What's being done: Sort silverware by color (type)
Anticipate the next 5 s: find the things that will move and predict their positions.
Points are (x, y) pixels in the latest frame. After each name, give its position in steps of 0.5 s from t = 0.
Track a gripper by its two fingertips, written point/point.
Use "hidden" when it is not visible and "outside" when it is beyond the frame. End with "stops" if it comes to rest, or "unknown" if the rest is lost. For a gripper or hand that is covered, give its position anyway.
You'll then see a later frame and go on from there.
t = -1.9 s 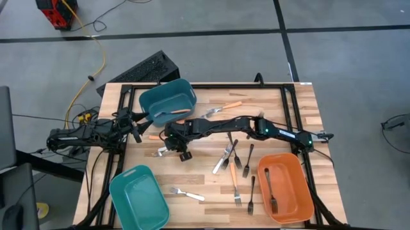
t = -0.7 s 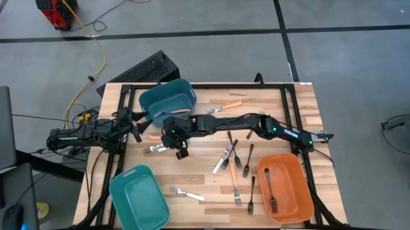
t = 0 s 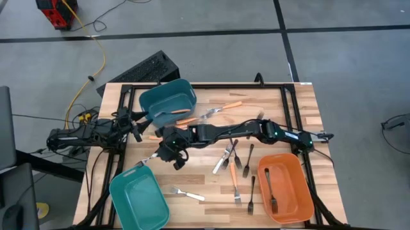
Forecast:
white-handled fork: (149, 158) (145, 172) (142, 181) (140, 183) (141, 182) (143, 182) (142, 183) (141, 186) (142, 187) (142, 186) (141, 191)
right gripper: (156, 153)/(158, 155) (148, 166)/(151, 169) (142, 176)/(146, 179) (140, 179)/(143, 182) (140, 179)/(143, 183) (142, 180)/(145, 183) stops

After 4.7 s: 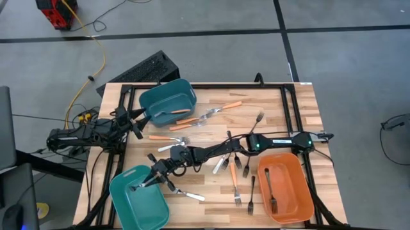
white-handled fork: (142, 185) (141, 195) (140, 204) (139, 210) stops
right gripper: (142, 183)/(145, 187) (141, 181)/(145, 186) (141, 180)/(145, 186) (140, 177)/(145, 183) (141, 162)/(145, 169) (153, 141)/(157, 148) (177, 142)/(180, 149) (204, 157)/(206, 164) (220, 175)/(223, 180) (227, 179)/(234, 179) (230, 180)/(239, 178)

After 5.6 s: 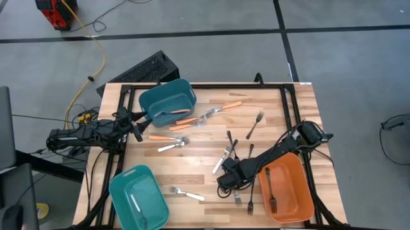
orange-handled fork: (235, 185) (239, 183) (234, 186) (227, 171) (219, 157) (210, 142) (193, 130) (176, 122) (176, 111) (176, 100) (177, 98)
right gripper: (231, 181)/(239, 179) (236, 181)/(239, 180) (231, 184)/(234, 182) (224, 170)/(227, 168) (216, 156)/(219, 154) (206, 142)/(210, 139) (190, 129)/(193, 127) (172, 121)/(174, 118) (171, 109)/(174, 106) (170, 97)/(173, 95) (172, 96)/(174, 94)

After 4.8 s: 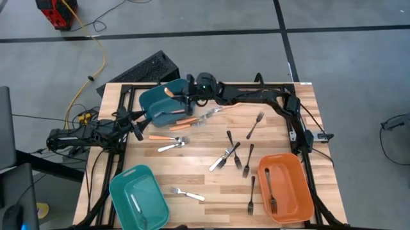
orange-handled fork: (177, 100) (177, 95) (173, 96) (174, 95) (174, 96) (167, 106) (165, 110) stops
right gripper: (172, 98)/(174, 96) (172, 93)/(174, 91) (168, 94)/(170, 91) (170, 93)/(172, 91) (170, 94)/(172, 91) (170, 99)/(172, 93) (170, 97)/(172, 91) (187, 102)/(189, 95) (210, 118)/(211, 111) (227, 145)/(228, 138) (227, 161)/(228, 154)

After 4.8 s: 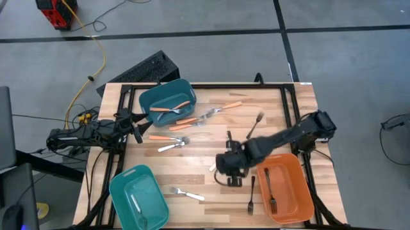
right gripper: (233, 164)/(234, 157) (219, 157)/(220, 150) (205, 149)/(206, 142) (200, 143)/(200, 136) (205, 140)/(207, 133) (216, 141)/(219, 134) (220, 142)/(225, 137) (227, 140)/(233, 136) (229, 149)/(237, 145) (230, 151)/(237, 148) (230, 152)/(238, 149)

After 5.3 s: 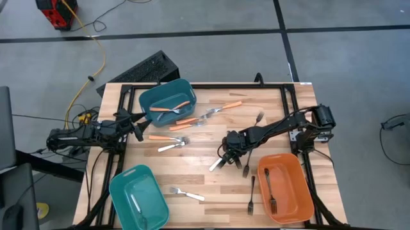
black fork: (234, 151) (235, 151) (235, 150) (236, 150) (235, 150) (234, 149) (232, 139) (228, 131) (231, 137) stops
right gripper: (231, 153)/(238, 149) (232, 152)/(238, 150) (233, 152)/(238, 150) (234, 152)/(238, 150) (234, 152)/(237, 150) (233, 150)/(236, 148) (231, 140)/(233, 138) (228, 132)/(230, 130) (231, 138)/(233, 135) stops

